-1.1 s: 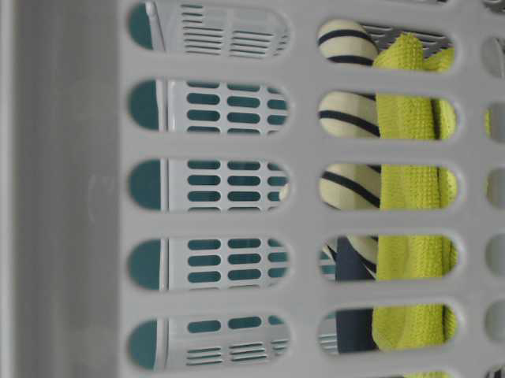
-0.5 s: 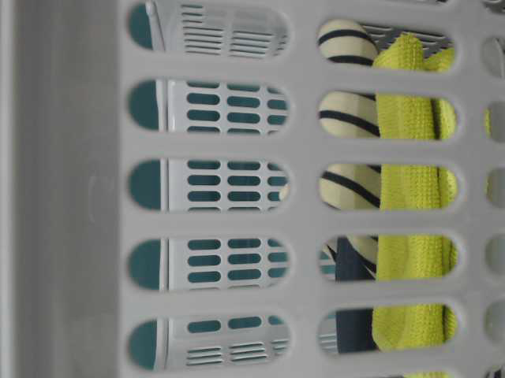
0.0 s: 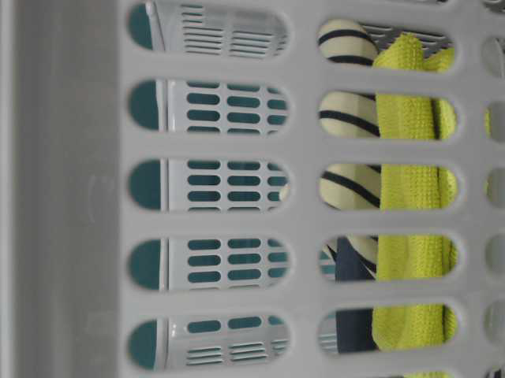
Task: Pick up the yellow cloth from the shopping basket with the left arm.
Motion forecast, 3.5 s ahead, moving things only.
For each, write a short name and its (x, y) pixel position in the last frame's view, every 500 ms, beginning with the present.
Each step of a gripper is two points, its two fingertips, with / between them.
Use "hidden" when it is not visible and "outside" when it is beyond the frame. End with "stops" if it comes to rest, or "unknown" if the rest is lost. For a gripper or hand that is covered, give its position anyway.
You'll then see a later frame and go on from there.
yellow cloth: (426, 206) (429, 207) (429, 208) (390, 206) (262, 193) hidden hidden hidden
black robot gripper: outside outside (466, 201)/(463, 219) (431, 196)/(429, 209) (274, 176)/(273, 190) outside outside outside

